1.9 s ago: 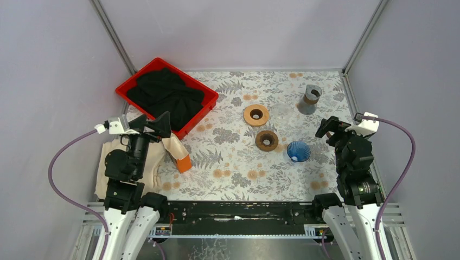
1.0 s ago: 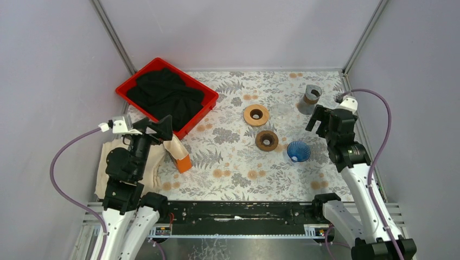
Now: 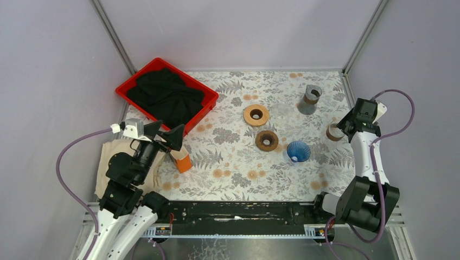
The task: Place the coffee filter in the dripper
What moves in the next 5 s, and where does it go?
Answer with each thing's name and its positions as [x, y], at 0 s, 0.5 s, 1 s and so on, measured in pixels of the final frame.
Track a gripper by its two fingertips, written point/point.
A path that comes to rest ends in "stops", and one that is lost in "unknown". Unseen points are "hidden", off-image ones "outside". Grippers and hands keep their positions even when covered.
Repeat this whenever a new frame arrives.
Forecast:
small glass server with brown band: [334, 132] [333, 130] [334, 125] [316, 108] [278, 106] [243, 112] [232, 119] [228, 121] stops
robot's left gripper: [164, 120]/[185, 124] [163, 121]/[184, 125] [163, 121]/[184, 125] [164, 121]/[185, 124] [165, 121]/[186, 124] [167, 121]/[188, 123] [169, 122]/[190, 123] [177, 121]/[197, 121] [188, 125]/[207, 123] [205, 127]/[222, 123] [211, 122]/[228, 117]
robot's right gripper: [344, 127]/[354, 135] [343, 131]/[345, 132] [344, 128]/[345, 129] [328, 106]/[329, 106] [289, 101]/[290, 101] [251, 107]/[252, 107] [240, 114]/[241, 114] [235, 116]/[237, 116] [229, 113]/[241, 113] [243, 119]/[262, 116] [253, 123]/[273, 119]

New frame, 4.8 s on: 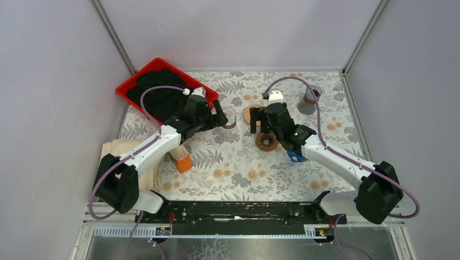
robot's left gripper: [209, 124]/[227, 119] [217, 118]/[226, 115] [220, 116]/[223, 116] [220, 114]/[221, 114] [222, 112]/[222, 112] [216, 113]/[219, 116] [212, 105]/[222, 114] [191, 101]/[211, 107] [179, 106]/[201, 104] stops
robot's right gripper: [251, 122]/[271, 118] [254, 124]/[275, 120] [254, 123]/[275, 119] [254, 124]/[275, 119] [254, 124]/[274, 120] [253, 126]/[272, 121] [251, 126]/[271, 121] [248, 121]/[266, 115] [244, 118]/[260, 113] [243, 118]/[256, 114] [242, 121]/[254, 116]

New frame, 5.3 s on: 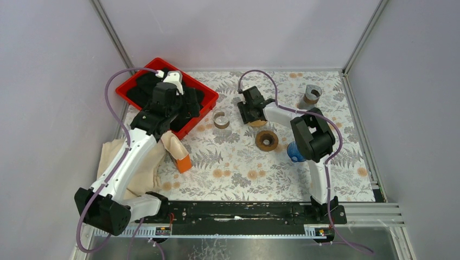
light wooden ring holder: [257, 116] [261, 113] [257, 108] [237, 108] [224, 113] stops
robot's left gripper: [177, 108]/[198, 106] [176, 109]/[196, 106] [174, 111]/[193, 107] [166, 117]/[185, 111] [168, 118]/[186, 111] [168, 118]/[186, 112] [170, 119]/[188, 112] [176, 121]/[193, 114] [188, 113]/[207, 109] [201, 113]/[220, 112] [198, 115]/[217, 114]
robot's right gripper: [245, 120]/[253, 117] [247, 117]/[256, 114] [244, 110]/[253, 106] [223, 111]/[231, 105] [213, 118]/[220, 112] [212, 120]/[219, 113] [209, 121]/[218, 113] [213, 121]/[224, 111] [241, 115]/[258, 107] [259, 113]/[279, 108] [260, 112]/[280, 108]

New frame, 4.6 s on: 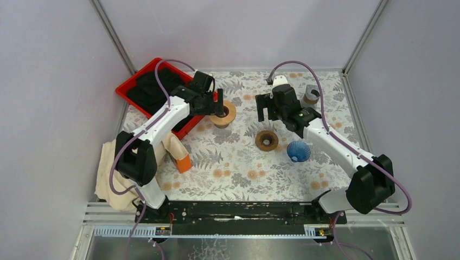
clear ribbed glass dripper: hidden hidden hidden [282, 112] [282, 112] [280, 112] [278, 110] [270, 102] [252, 94] [233, 95] [223, 102]
robot's left gripper: [200, 113]/[220, 112] [198, 115]/[217, 115] [197, 113]/[216, 113] [189, 113]/[210, 112] [187, 113]/[207, 111] [188, 113]/[208, 112] [188, 113]/[208, 112] [187, 113]/[205, 110] [186, 112]/[203, 108] [185, 112]/[202, 107] [184, 113]/[200, 107]
robot's right gripper: [260, 112]/[280, 107] [260, 112]/[280, 108] [268, 108]/[288, 106] [284, 105]/[302, 107] [288, 108]/[297, 111] [288, 115]/[291, 116] [287, 116]/[287, 116] [283, 102]/[283, 102] [262, 94]/[262, 94] [242, 96]/[242, 96] [229, 101]/[230, 101]

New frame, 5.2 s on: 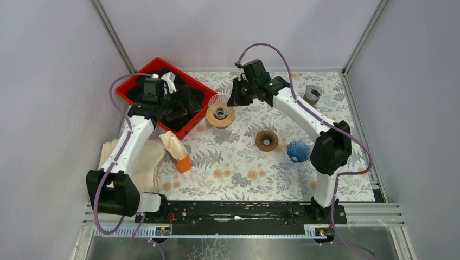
robot's left gripper: [184, 113]/[200, 107] [188, 112]/[203, 105] [198, 106]/[210, 101] [206, 105]/[212, 102] [211, 106]/[212, 106] [212, 107]/[213, 107] [213, 108]/[214, 108] [214, 110]/[215, 109] [215, 109]/[216, 109] [215, 110]/[219, 109] [214, 113]/[219, 112]

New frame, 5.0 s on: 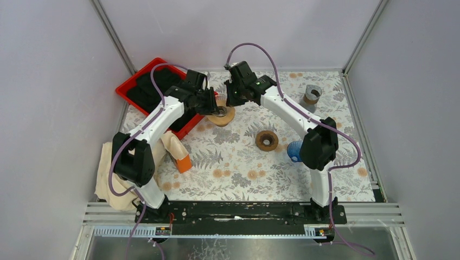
small glass server with brown band: [222, 119] [226, 122] [229, 123] [231, 124] [231, 123] [232, 122] [232, 119] [232, 118] [232, 117] [232, 118] [230, 120]
light wooden ring holder: [221, 113] [225, 115] [229, 116] [231, 116] [231, 116] stops
clear ribbed glass dripper: [221, 105] [225, 107] [229, 108] [231, 108] [231, 108] stops
robot's left gripper: [214, 113]/[219, 112] [213, 114]/[219, 113] [215, 112]/[220, 111] [216, 108]/[221, 107] [216, 110]/[221, 109] [221, 109]/[222, 109] [222, 107]/[223, 107] [223, 106]/[223, 106] [223, 105]/[224, 105] [223, 106]/[225, 106] [214, 107]/[222, 106]
robot's right gripper: [230, 106]/[230, 106] [235, 109]/[235, 109] [236, 112]/[240, 111] [237, 112]/[242, 111] [239, 108]/[242, 107] stops

